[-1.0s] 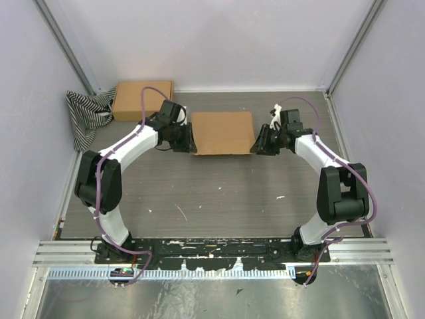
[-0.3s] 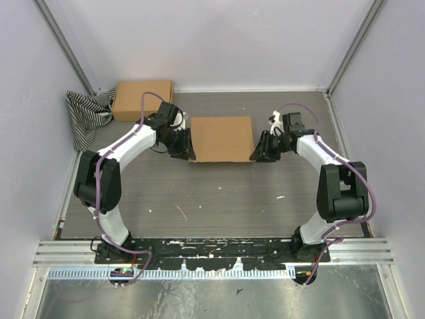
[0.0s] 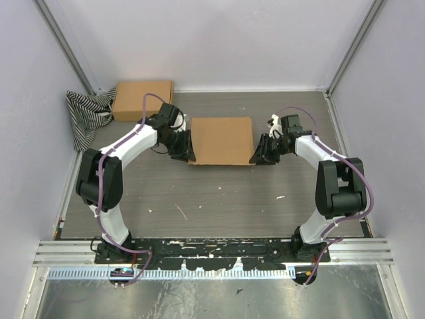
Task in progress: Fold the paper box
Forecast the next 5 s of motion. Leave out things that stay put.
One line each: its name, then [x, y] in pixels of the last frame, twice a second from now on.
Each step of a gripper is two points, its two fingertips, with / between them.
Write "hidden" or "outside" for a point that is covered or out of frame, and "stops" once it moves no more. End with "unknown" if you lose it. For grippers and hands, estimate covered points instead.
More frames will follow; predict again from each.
robot's left gripper: [188, 161]/[195, 160] [189, 163]/[195, 162] [190, 161]/[196, 160] [190, 162]/[196, 160] [191, 164]/[197, 162] [185, 160]/[192, 158] [193, 127]/[201, 125] [207, 131]/[214, 129] [208, 132]/[213, 132] [206, 133]/[213, 132] [227, 128]/[234, 127]
robot's right gripper: [250, 162]/[254, 164] [250, 162]/[253, 164] [250, 160]/[254, 162] [250, 160]/[254, 161] [251, 161]/[255, 163] [252, 160]/[259, 162] [222, 156]/[222, 156] [203, 162]/[203, 162] [205, 153]/[205, 153] [219, 143]/[219, 143] [252, 160]/[252, 160]

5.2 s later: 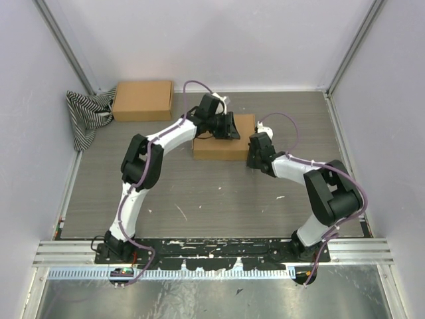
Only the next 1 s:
robot's left gripper: [232, 138]/[239, 137] [232, 138]/[239, 137] [208, 121]/[225, 123]
robot's right gripper: [251, 161]/[251, 161] [251, 155]/[251, 155] [257, 139]/[270, 141]

